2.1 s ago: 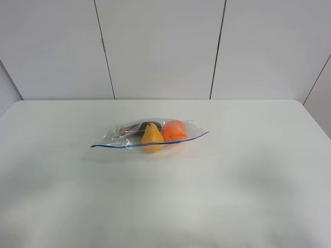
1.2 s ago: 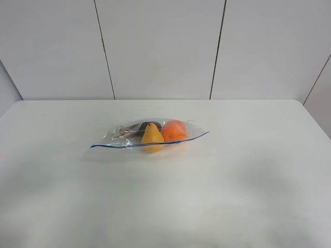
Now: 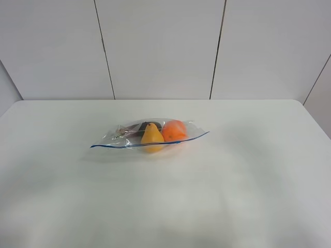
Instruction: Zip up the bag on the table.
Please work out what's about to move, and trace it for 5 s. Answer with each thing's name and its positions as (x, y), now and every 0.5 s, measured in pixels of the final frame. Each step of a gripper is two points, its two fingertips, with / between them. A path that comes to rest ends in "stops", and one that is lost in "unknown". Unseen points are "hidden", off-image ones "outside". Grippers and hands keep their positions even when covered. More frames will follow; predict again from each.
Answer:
right gripper: outside (243, 97)/(261, 111) (219, 126)/(234, 140) (210, 126)/(222, 139) (199, 132)/(210, 145) (188, 139)/(198, 152) (189, 135)/(194, 142) (187, 131)/(189, 134) stops

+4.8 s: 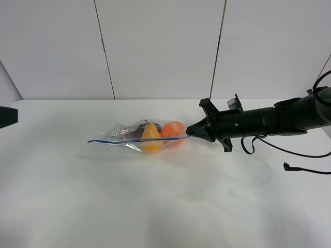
clear zip bag of fruit with blue zipper: (148, 135) (148, 135) (147, 135) (147, 136) (147, 136) (147, 137) (147, 137) (148, 137) (148, 138) (153, 135) (161, 131)
left gripper: (0, 88)/(18, 115) (53, 116)/(72, 143) (101, 126)/(119, 150) (153, 133)/(168, 156) (173, 137)/(185, 159) (173, 135)/(182, 154) (173, 136)/(179, 149) (174, 138)/(177, 145) (171, 139)/(172, 141) (155, 133)/(157, 135) (127, 122)/(128, 125)
right gripper: (186, 131)/(188, 134) (185, 131)/(187, 134) (184, 131)/(186, 134) (184, 132)/(187, 135) (185, 132)/(187, 135) (186, 133)/(188, 136) (186, 133)/(188, 136) (186, 133)/(188, 136) (187, 133)/(189, 136) (192, 133)/(194, 136) (199, 132)/(201, 135)

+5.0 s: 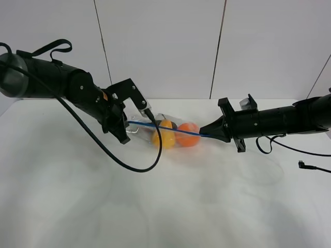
clear zip bag of fruit with blue zipper: (161, 131) (161, 129) (161, 129) (162, 130) (162, 131) (163, 133) (163, 134) (164, 136) (165, 138) stops
left gripper: (127, 122)/(128, 125) (111, 118)/(112, 120) (107, 117)/(109, 119) (104, 118)/(104, 121) (94, 118)/(89, 127) (63, 106)/(59, 117) (32, 94)/(30, 108) outside outside outside outside
right gripper: (199, 132)/(201, 135) (199, 132)/(200, 135) (199, 132)/(200, 135) (201, 135)/(203, 138) (202, 137)/(203, 140) (203, 139)/(204, 142) (203, 141)/(205, 144) (204, 143)/(205, 147) (205, 145)/(207, 149) stops

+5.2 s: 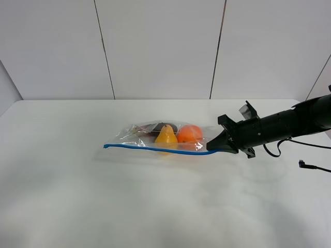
right gripper: (206, 147)/(207, 150) (206, 147)/(207, 150) (206, 147)/(207, 150) (209, 144)/(210, 148) (230, 124)/(231, 134) (251, 105)/(252, 119) (270, 86)/(272, 106) outside outside outside outside

